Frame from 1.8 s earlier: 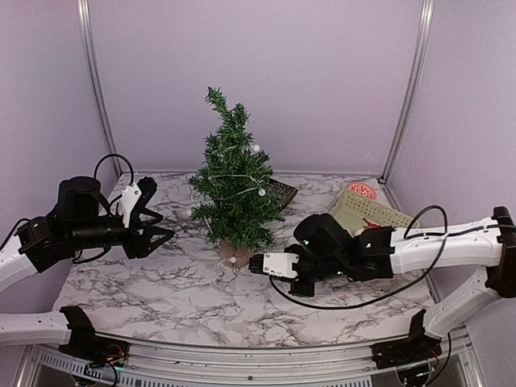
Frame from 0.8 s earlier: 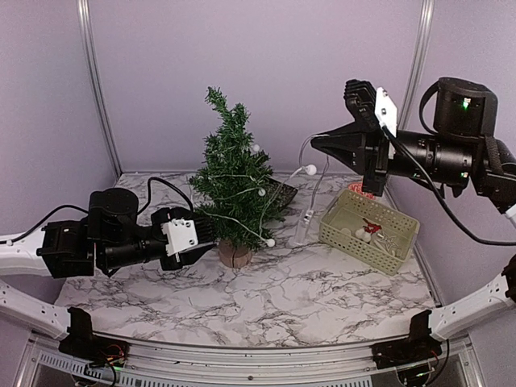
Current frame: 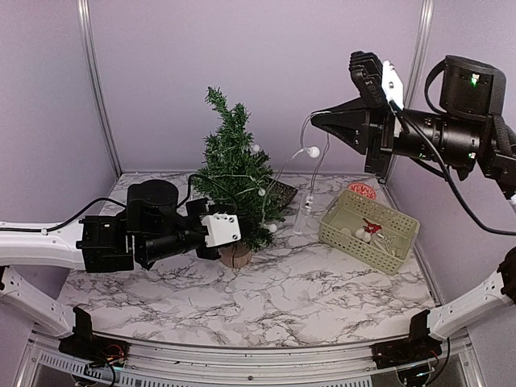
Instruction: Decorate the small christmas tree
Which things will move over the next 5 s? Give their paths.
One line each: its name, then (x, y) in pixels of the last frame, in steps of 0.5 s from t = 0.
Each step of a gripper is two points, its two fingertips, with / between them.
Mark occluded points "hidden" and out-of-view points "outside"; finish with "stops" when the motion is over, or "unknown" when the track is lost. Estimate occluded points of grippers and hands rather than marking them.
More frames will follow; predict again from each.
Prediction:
white ball string lights with clear battery box: (275, 185) (277, 170) (253, 142) (229, 126) (234, 140) (256, 153) (288, 158) (302, 156) (318, 159) (333, 171) (341, 186)
robot's left gripper: (244, 212)/(247, 225) (232, 199)/(232, 199) (169, 158)/(169, 158) (134, 114)/(134, 114) (148, 105)/(148, 105) (195, 130)/(195, 130) (196, 124)/(208, 122) (176, 125)/(191, 122) (177, 120)/(194, 124) (212, 141)/(227, 155) (299, 195)/(307, 219)
robot's right gripper: (312, 119)/(312, 119) (316, 109)/(316, 109) (293, 47)/(293, 47) (278, 29)/(278, 29) (276, 70)/(276, 70) (308, 107)/(308, 107) (373, 101)/(373, 101) (386, 124)/(386, 124) (413, 74)/(413, 74) (409, 106)/(409, 106) (411, 128)/(411, 128)

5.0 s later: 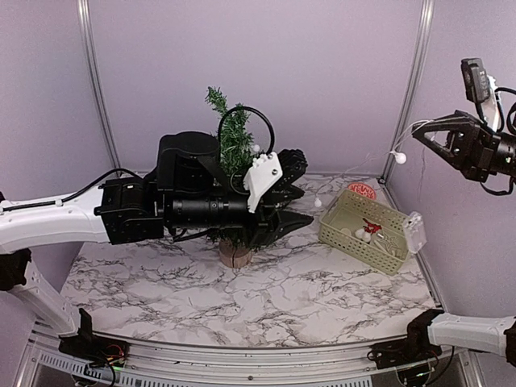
white ball string lights with clear battery box: (342, 187) (342, 193) (314, 202) (264, 205) (236, 203) (231, 206) (229, 206) (226, 206) (224, 206) (221, 205) (215, 197)
robot's left gripper: (302, 194)/(311, 218) (340, 175)/(349, 193) (316, 213)/(316, 213) (239, 215)/(239, 215) (202, 193)/(202, 193) (197, 190)/(197, 190) (182, 191)/(196, 195) (157, 198)/(171, 205) (182, 215)/(191, 225) (211, 199)/(219, 207) (215, 201)/(215, 202)
robot's right gripper: (411, 130)/(411, 130) (405, 141)/(405, 141) (376, 152)/(376, 152) (276, 189)/(276, 189) (238, 164)/(238, 164) (216, 178)/(216, 178) (207, 180)/(207, 180) (200, 170)/(200, 170) (196, 168)/(196, 168) (191, 167)/(191, 167) (189, 159)/(189, 159)

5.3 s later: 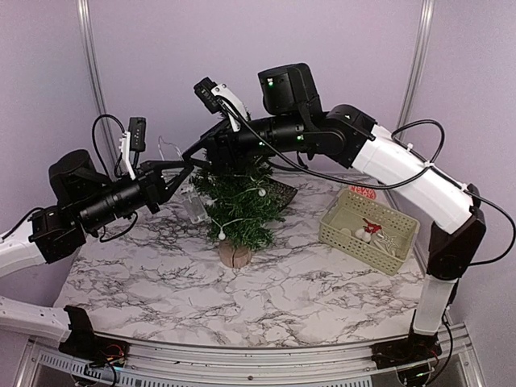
white ball string lights with clear battery box: (211, 192) (211, 177) (210, 167) (211, 159) (216, 150) (223, 142) stops
robot's left gripper: (192, 165)/(192, 165) (188, 114)/(188, 114) (189, 95)/(189, 95) (180, 83)/(180, 83) (183, 79)/(187, 70) (170, 75)/(176, 68) (184, 112)/(193, 114) (206, 125)/(212, 128) (197, 134)/(203, 137) (207, 122)/(211, 125) (193, 120)/(193, 120)
robot's right gripper: (185, 157)/(202, 142) (209, 137)/(222, 118) (199, 156)/(206, 137) (197, 139)/(199, 135) (218, 94)/(222, 91) (219, 69)/(223, 67) (218, 69)/(222, 66) (218, 68)/(222, 66) (218, 67)/(222, 65) (218, 67)/(221, 64) (229, 65)/(234, 63)

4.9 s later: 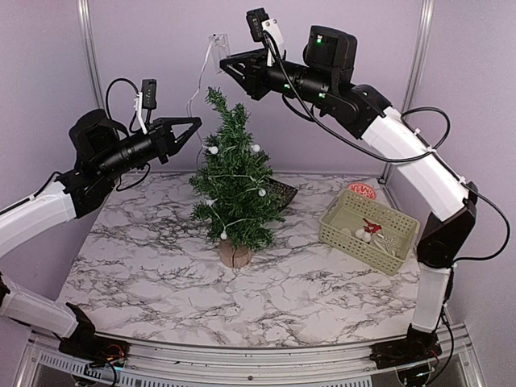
white ball string lights with clear battery box: (222, 139) (222, 150) (223, 163) (224, 174) (233, 180) (242, 185) (247, 194) (245, 204) (244, 205) (244, 204) (240, 204)
robot's left gripper: (200, 121)/(200, 121) (182, 116)/(182, 116) (186, 133)/(186, 133) (185, 145)/(185, 145) (199, 150)/(199, 150) (194, 147)/(204, 145) (191, 142)/(201, 140) (189, 144)/(199, 142) (188, 145)/(198, 143) stops
robot's right gripper: (224, 64)/(228, 62) (237, 82)/(241, 80) (242, 103)/(246, 101) (246, 121)/(250, 120) (268, 150)/(272, 149) (298, 166)/(301, 164) (296, 209)/(299, 207) (286, 241)/(289, 240) (279, 250)/(282, 248) (281, 242)/(284, 240) (270, 250)/(280, 242)

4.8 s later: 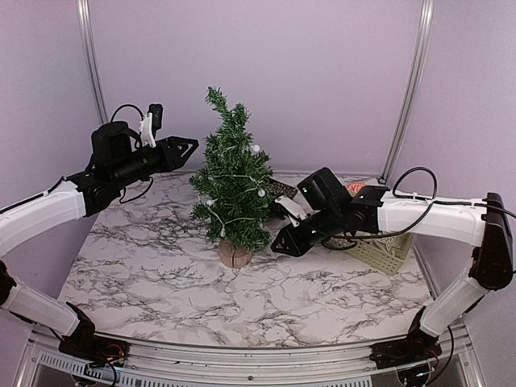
white cotton ornament: (363, 235) (363, 235) (363, 235) (363, 235) (363, 235) (361, 235) (361, 232) (354, 212) (309, 180) (230, 199) (198, 206)
robot's left gripper: (187, 146)/(196, 144) (182, 147)/(194, 144) (151, 140)/(164, 132) (152, 153)/(164, 145) (154, 155)/(166, 148) (155, 157)/(167, 150) (156, 158)/(168, 151) (156, 159)/(167, 151) (149, 159)/(160, 152) (144, 154)/(154, 147) (137, 155)/(148, 148)
robot's right gripper: (272, 249)/(276, 247) (278, 238)/(294, 227) (337, 196)/(354, 195) (362, 228)/(375, 227) (358, 241)/(369, 240) (361, 231)/(374, 229) (358, 233)/(364, 233) (369, 210)/(369, 210) (313, 172)/(313, 172) (226, 185)/(226, 185) (198, 195)/(198, 195)

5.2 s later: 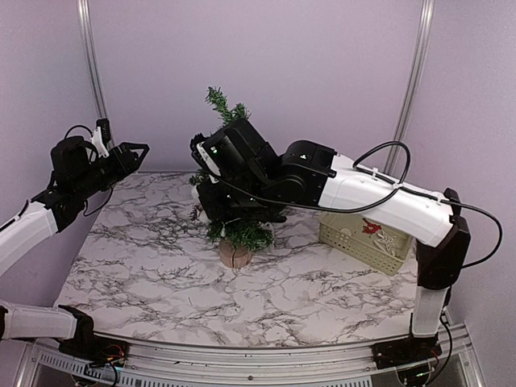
white ball string lights with clear battery box: (240, 204) (240, 204) (242, 204) (242, 204) (242, 204) (242, 204) (243, 203) (247, 201) (256, 204) stops
white cotton ornament: (203, 205) (218, 215) (231, 219) (231, 219) (231, 219) (231, 219) (232, 218) (233, 214) (226, 203) stops
small green christmas tree: (235, 189) (235, 189) (237, 189) (237, 189) (237, 189) (237, 189) (239, 189) (244, 186) (253, 182) stops
robot's left gripper: (137, 155)/(147, 147) (138, 155)/(148, 148) (139, 155)/(149, 148) (141, 179)/(152, 171) (163, 232)/(174, 225) (196, 257)/(206, 250) (213, 260)/(219, 255) (225, 251)/(228, 249) (234, 238)/(236, 236) (236, 220)/(240, 218) (214, 237)/(220, 232)
robot's right gripper: (207, 195)/(207, 195) (221, 207)/(227, 204) (210, 206)/(225, 197) (215, 197)/(234, 188) (302, 174)/(316, 177) (305, 188)/(318, 191) (302, 195)/(314, 198) (301, 197)/(313, 200) (305, 206)/(317, 209) (310, 206)/(321, 209) (286, 232)/(294, 234)

